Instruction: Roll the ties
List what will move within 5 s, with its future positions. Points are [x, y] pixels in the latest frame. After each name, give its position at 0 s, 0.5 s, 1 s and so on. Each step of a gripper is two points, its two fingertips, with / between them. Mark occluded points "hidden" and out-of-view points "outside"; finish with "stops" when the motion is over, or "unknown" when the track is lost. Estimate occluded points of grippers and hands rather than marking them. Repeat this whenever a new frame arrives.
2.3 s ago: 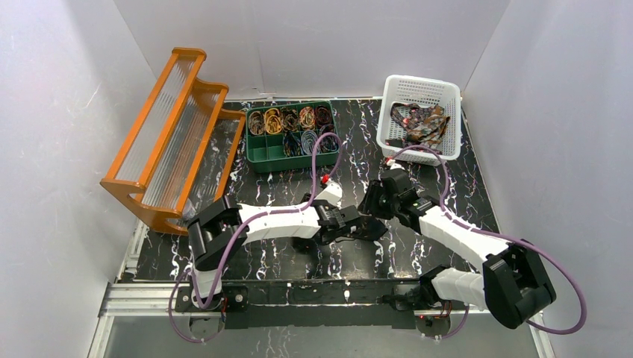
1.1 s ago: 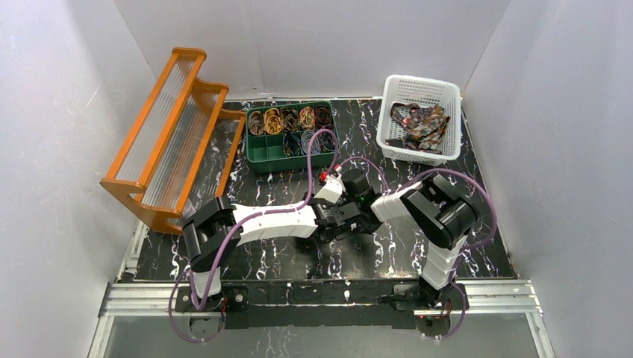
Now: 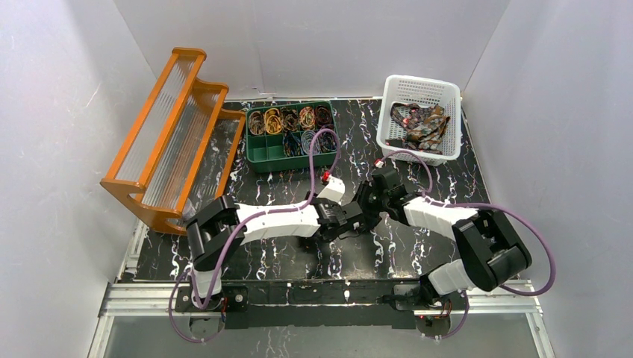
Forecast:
dark patterned tie: [342, 226] [346, 225] [337, 220] [329, 219] [327, 220] [325, 228] [325, 230] stops
robot's left gripper: [304, 217]/[314, 220] [318, 219]/[334, 223] [306, 199]/[331, 199] [269, 214]/[297, 210] [265, 216]/[293, 212] [266, 219]/[294, 216] [270, 225]/[297, 221] [276, 226]/[302, 221] [275, 226]/[300, 220] [283, 227]/[305, 222] [299, 230]/[316, 225]
robot's right gripper: [344, 210]/[350, 213] [352, 207]/[360, 209] [340, 203]/[358, 199] [319, 225]/[326, 200] [315, 228]/[319, 208] [310, 242]/[313, 222] [311, 224]/[327, 206] [328, 227]/[341, 230] [328, 225]/[338, 228] [328, 226]/[334, 228] [328, 226]/[332, 228]

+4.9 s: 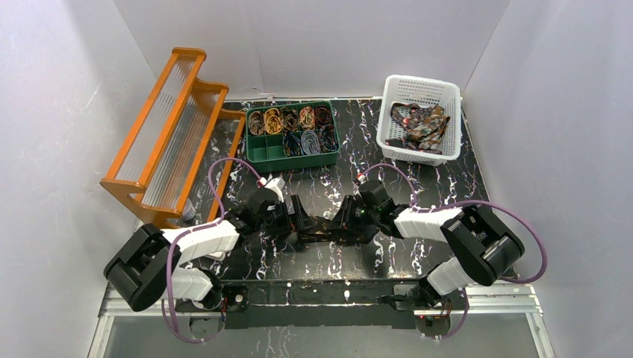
robot's left gripper: [297, 230]/[315, 224] [305, 231]/[315, 227] [306, 224]/[312, 222] [301, 217]/[308, 216] [300, 214]/[308, 215] [299, 215]/[306, 217] [314, 219]/[334, 226] [312, 206]/[339, 208] [278, 212]/[304, 209] [284, 214]/[308, 210] [296, 224]/[318, 220]
robot's right gripper: [328, 227]/[332, 228] [329, 227]/[332, 229] [324, 227]/[332, 231] [340, 220]/[350, 221] [344, 220]/[355, 222] [360, 214]/[372, 219] [362, 214]/[373, 219] [346, 211]/[359, 216] [323, 215]/[338, 221] [326, 217]/[333, 220] [332, 220]/[339, 221]

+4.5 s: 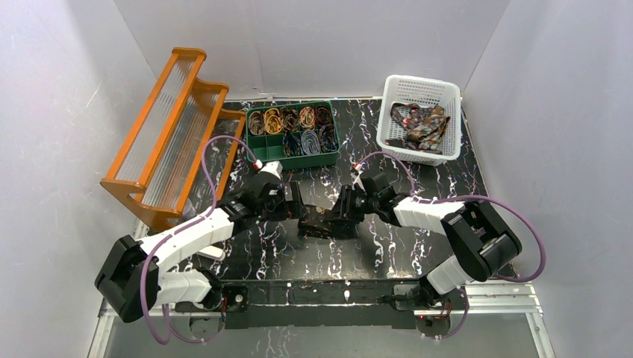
dark patterned tie: [325, 222] [325, 222] [324, 222] [323, 222] [323, 222] [323, 222] [323, 222] [323, 222] [320, 223] [316, 225] [313, 227]
robot's left gripper: [284, 214]/[308, 210] [297, 224]/[318, 220] [310, 222]/[326, 219] [312, 222]/[321, 219] [313, 223]/[323, 221] [312, 223]/[322, 220] [312, 223]/[321, 221] [307, 225]/[323, 221] [294, 217]/[317, 212] [298, 225]/[319, 220] [301, 229]/[319, 224]
robot's right gripper: [327, 217]/[333, 220] [332, 220]/[339, 221] [333, 220]/[339, 222] [331, 217]/[344, 220] [332, 217]/[348, 222] [328, 218]/[341, 224] [327, 219]/[335, 223] [328, 220]/[332, 221] stops

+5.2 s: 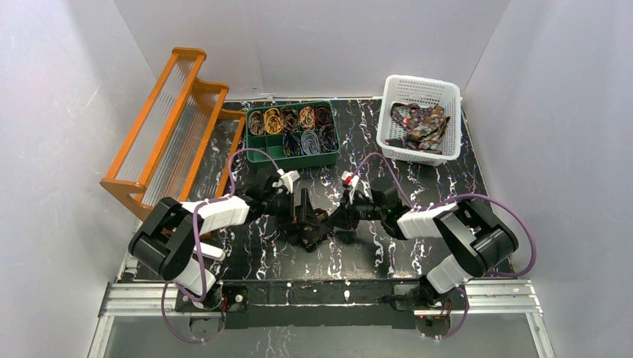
dark patterned tie: [313, 228] [314, 228] [313, 228] [312, 222] [310, 198] [304, 163] [283, 145] [270, 142] [271, 147] stops
robot's left gripper: [304, 230]/[321, 225] [311, 232]/[324, 230] [314, 233]/[321, 233] [314, 230]/[320, 230] [307, 203]/[314, 204] [309, 159]/[317, 161] [284, 145]/[291, 145] [269, 138]/[276, 138] [272, 149]/[279, 148] stops
robot's right gripper: [326, 222]/[328, 219] [326, 220]/[327, 217] [326, 221]/[327, 217] [324, 216]/[333, 204] [341, 195]/[357, 189] [346, 199]/[362, 195] [345, 209]/[360, 205] [345, 212]/[360, 208] stops

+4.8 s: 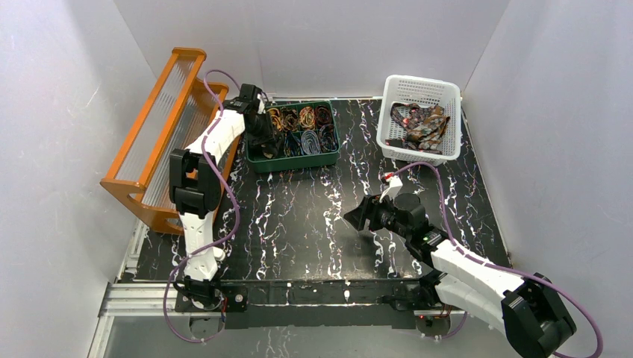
dark patterned tie: [268, 149] [271, 150] [273, 150] [273, 150] [275, 150] [276, 150] [282, 150] stops
robot's left gripper: [269, 148]/[276, 146] [269, 148]/[276, 146] [269, 148]/[275, 145] [269, 148]/[276, 145] [272, 150]/[279, 147] [274, 150]/[281, 149] [284, 147]/[291, 145] [281, 154]/[288, 152] [277, 153]/[290, 149] [271, 150]/[290, 146] [271, 143]/[287, 140]

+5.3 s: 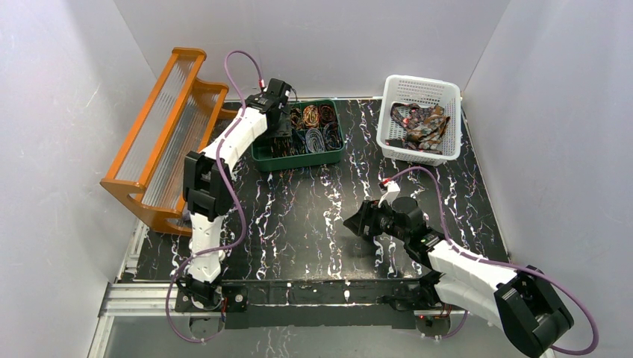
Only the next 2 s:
robot's left gripper: [270, 139]/[283, 136] [276, 143]/[277, 142] [271, 143]/[286, 141] [249, 123]/[277, 118] [241, 159]/[269, 155]
robot's right gripper: [344, 221]/[359, 219] [344, 220]/[359, 218] [344, 220]/[359, 217] [346, 189]/[370, 186] [357, 172]/[384, 169]

